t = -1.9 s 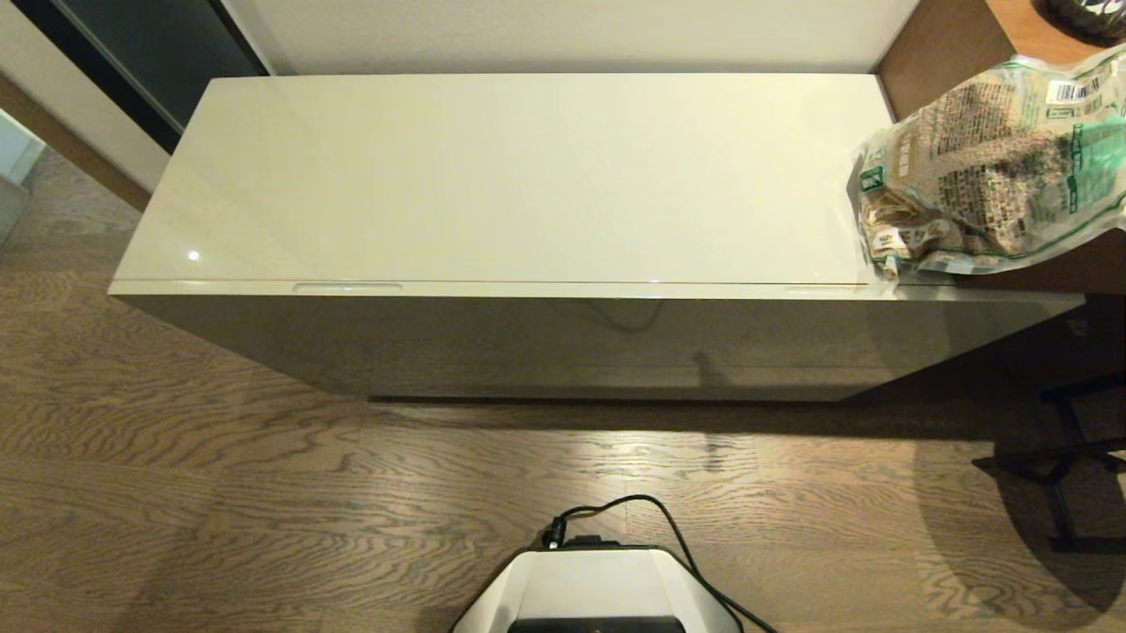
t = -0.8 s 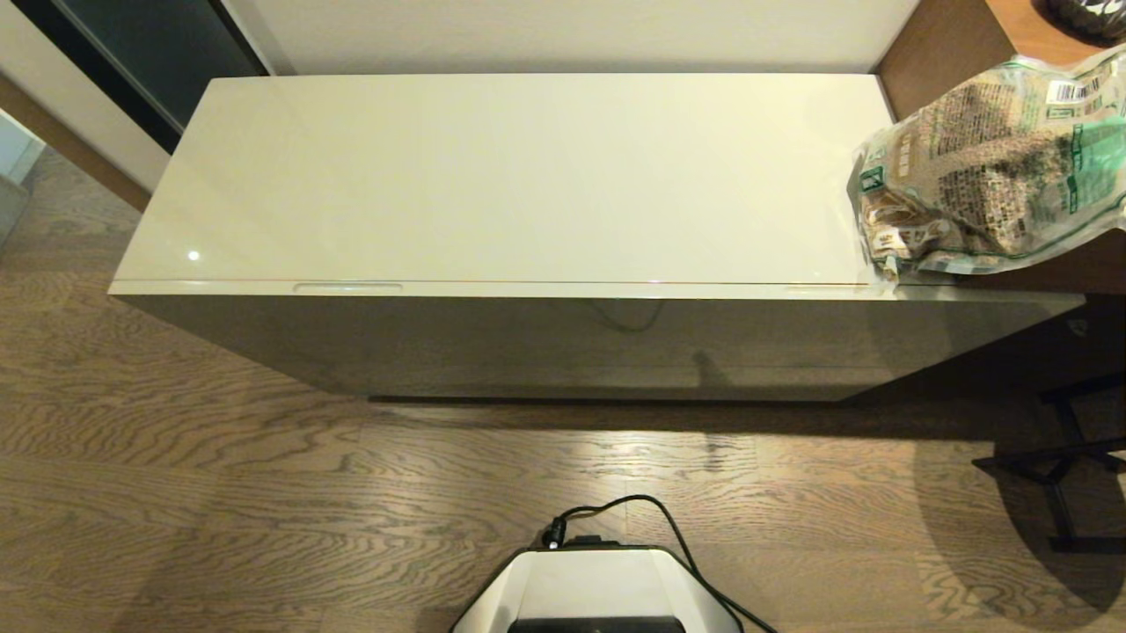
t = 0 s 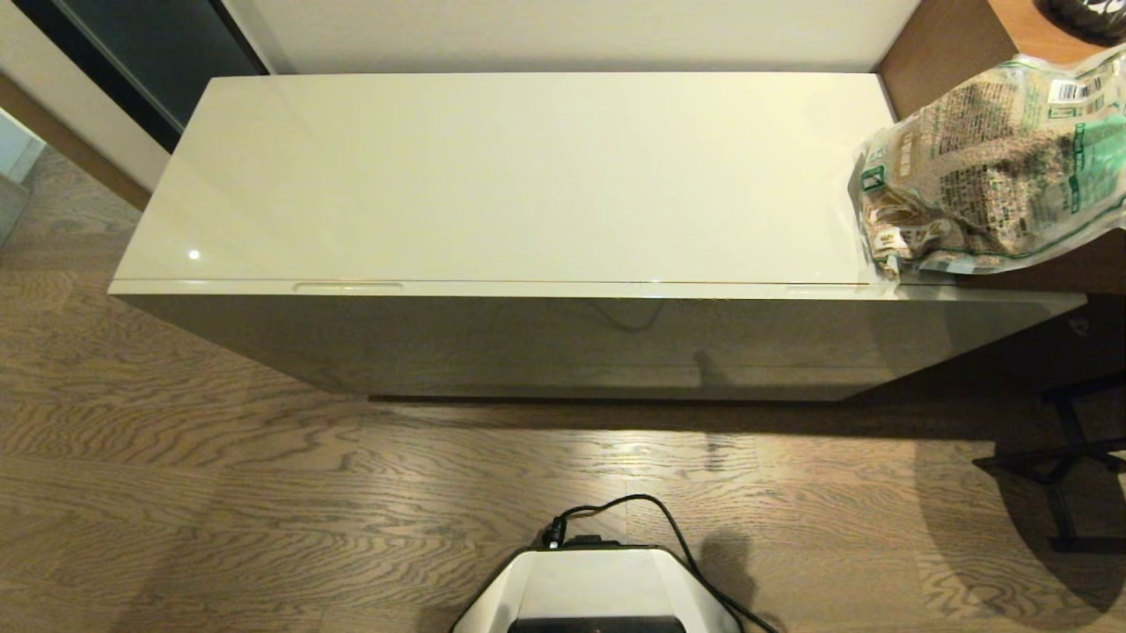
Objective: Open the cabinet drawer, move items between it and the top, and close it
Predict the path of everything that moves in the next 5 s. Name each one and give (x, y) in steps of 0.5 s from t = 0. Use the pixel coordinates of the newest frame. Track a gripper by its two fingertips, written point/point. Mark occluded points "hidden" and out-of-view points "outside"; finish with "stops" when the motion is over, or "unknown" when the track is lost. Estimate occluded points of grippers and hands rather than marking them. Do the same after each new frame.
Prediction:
right gripper: outside (907, 367)/(907, 374) (874, 329)/(874, 336) (863, 312)/(863, 319) (851, 295)/(851, 302) (833, 289)/(832, 296) (824, 291)/(823, 298) (821, 298)/(819, 305) (817, 305)/(815, 312) (824, 301)/(822, 308) (833, 295)/(831, 302)

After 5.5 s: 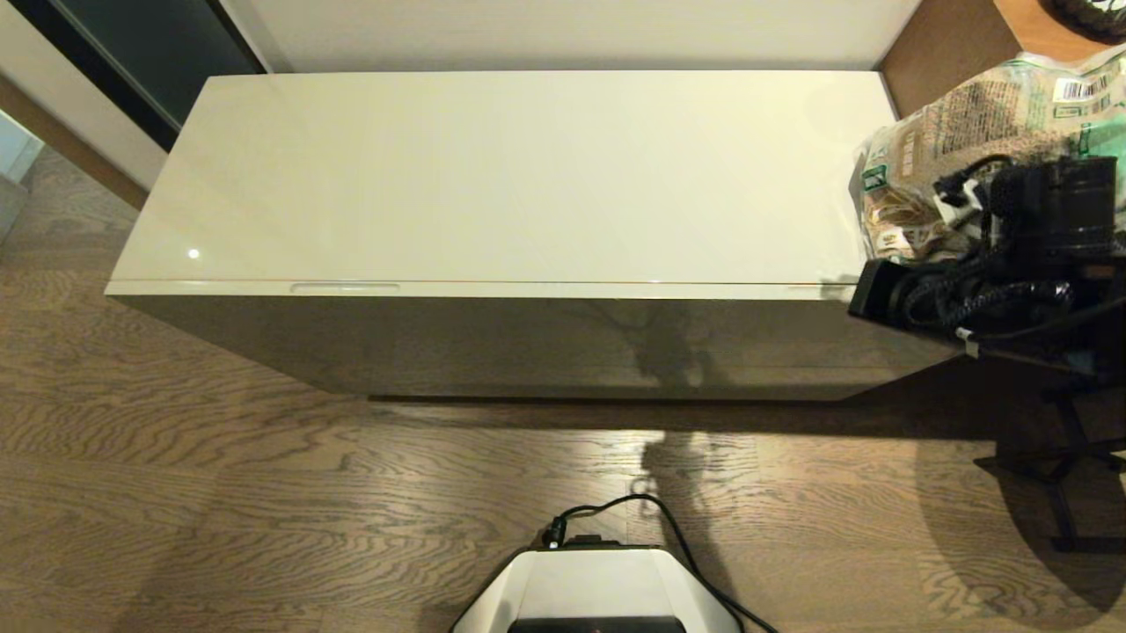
cabinet drawer: (595, 327) (595, 327) (595, 328) (594, 330) (593, 337) (591, 339) (589, 360) (588, 413) stops
white and blue tissue pack: hidden hidden hidden hidden hidden hidden (371, 325) (355, 413) stops
right gripper: (843, 288)/(841, 295) (843, 285)/(842, 292) (837, 288)/(836, 295) (829, 295)/(827, 302) (824, 305)/(823, 312) (828, 309)/(827, 316) (848, 383)/(848, 390) (909, 504)/(909, 511) outside outside outside

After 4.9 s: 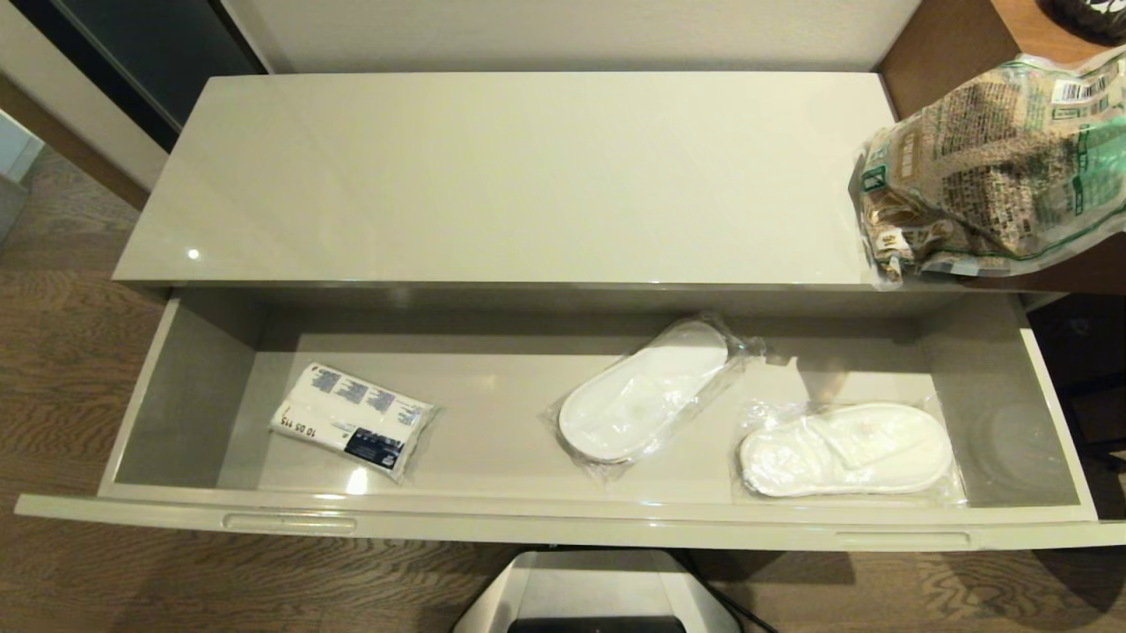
green and brown snack bag: (998, 171) (998, 171) (998, 171) (998, 171) (998, 171) (998, 171) (998, 171) (998, 169) (993, 164) (995, 169) (1006, 206)
right gripper: outside outside outside outside (1087, 322)/(1087, 329) (1000, 225)/(1000, 234) (933, 193)/(933, 202) (911, 195)/(914, 207) (917, 193)/(917, 232) (937, 203)/(937, 241) (966, 242)/(968, 258)

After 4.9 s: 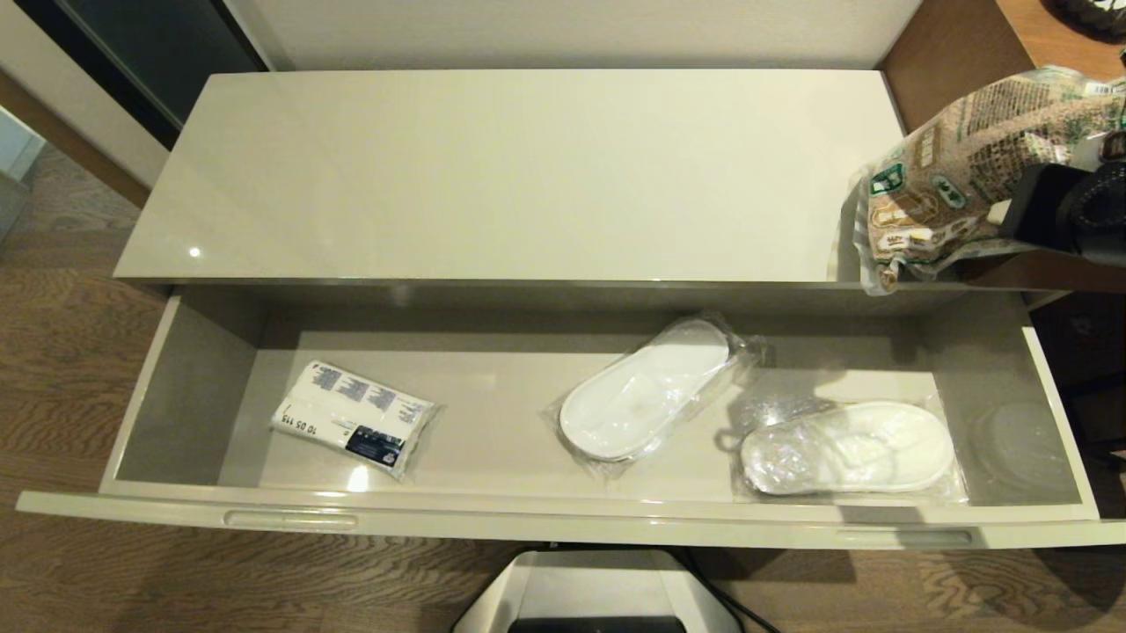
green and brown snack bag: (1001, 178) (1020, 284) (1039, 390) (919, 389) (817, 374) (804, 366) stops
right gripper: (955, 220)/(957, 236) (996, 302)/(998, 319) (1036, 385)/(1040, 402) (1019, 410)/(1024, 429) (987, 439)/(988, 447) (934, 455)/(934, 464) (1022, 491)/(1023, 500) outside outside outside outside

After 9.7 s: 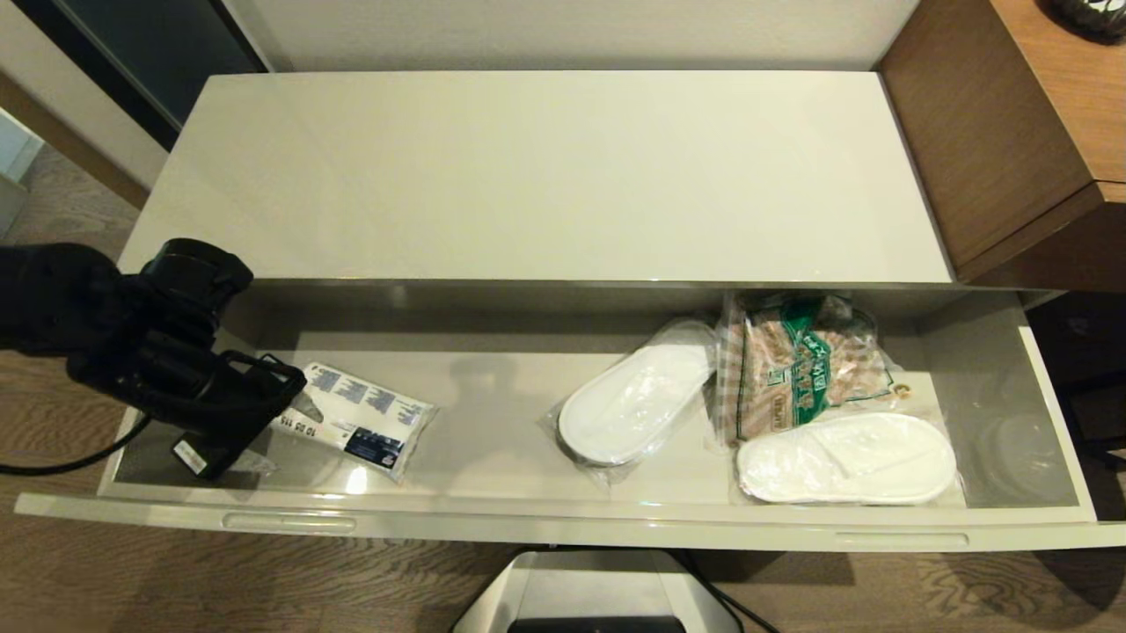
left gripper: (274, 468)/(322, 418) (285, 437)/(334, 382) (280, 424)/(329, 369) (292, 426)/(340, 373) (303, 430)/(349, 379) (314, 432)/(349, 391) (322, 426)/(345, 399) (323, 421)/(342, 399) (323, 415)/(340, 395) (322, 409)/(339, 391) (273, 419)/(310, 384)

